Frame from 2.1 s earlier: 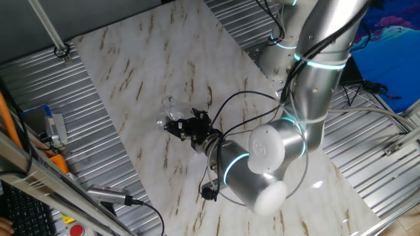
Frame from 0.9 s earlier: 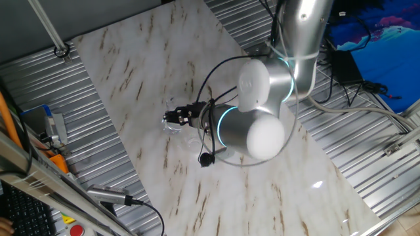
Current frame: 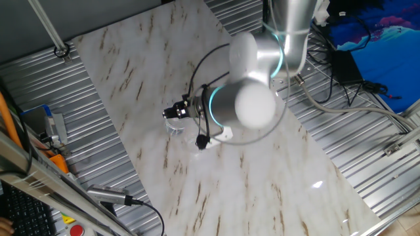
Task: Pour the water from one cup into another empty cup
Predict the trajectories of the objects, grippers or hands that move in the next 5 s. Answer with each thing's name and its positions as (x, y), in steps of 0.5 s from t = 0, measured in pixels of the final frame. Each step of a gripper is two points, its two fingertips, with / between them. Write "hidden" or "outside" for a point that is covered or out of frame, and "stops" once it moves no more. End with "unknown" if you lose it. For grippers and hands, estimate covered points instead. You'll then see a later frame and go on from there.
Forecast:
clear glass cup with handle: (178, 118) (178, 118) (177, 117) (175, 117) (172, 116) (170, 116) stops
gripper: (192, 103)/(168, 112) (192, 101)/(168, 111) (190, 99)/(167, 111) (189, 98)/(166, 111) (185, 98)/(162, 112) (179, 99)/(158, 115) stops

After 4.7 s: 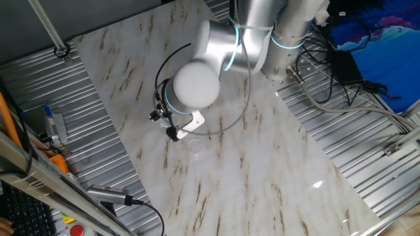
gripper: (179, 100)/(157, 115) (179, 101)/(157, 115) (180, 100)/(156, 115) (178, 99)/(155, 115) (175, 95)/(151, 111) (169, 94)/(144, 111) (162, 109)/(141, 119) (160, 138)/(152, 139) (158, 146)/(158, 146) (152, 131)/(152, 131) (146, 112)/(146, 112)

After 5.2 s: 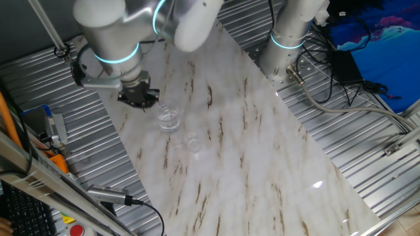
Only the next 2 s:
gripper: (145, 109)/(145, 109) (141, 103)/(141, 103) (142, 103)/(142, 103) (141, 103)/(141, 103) (138, 98)/(138, 98)

